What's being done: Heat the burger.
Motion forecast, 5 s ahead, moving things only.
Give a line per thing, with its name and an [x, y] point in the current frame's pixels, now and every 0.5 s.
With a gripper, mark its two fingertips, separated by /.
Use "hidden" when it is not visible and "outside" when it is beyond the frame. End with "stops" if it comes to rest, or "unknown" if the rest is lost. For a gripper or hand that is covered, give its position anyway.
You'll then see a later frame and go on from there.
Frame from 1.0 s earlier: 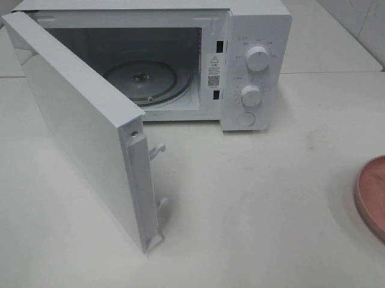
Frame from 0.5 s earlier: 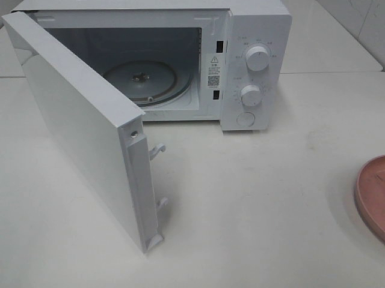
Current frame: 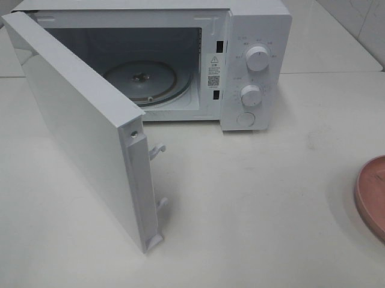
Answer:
white microwave door: [88, 123] [88, 123] [88, 123] [88, 123] [88, 123] [88, 123] [93, 119] [114, 100] [123, 81] [123, 75] [123, 74]
black robot gripper: outside outside outside outside outside outside [49, 101]/[56, 133] [100, 98]/[116, 126] [139, 82]/[168, 104] [166, 72]/[197, 90] [181, 70]/[210, 86]

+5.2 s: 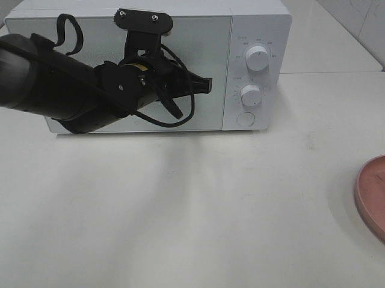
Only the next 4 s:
black robot gripper: [182, 70]/[211, 85] [189, 80]/[218, 97] [180, 121]/[193, 136] [171, 163]/[168, 176] outside outside outside outside outside

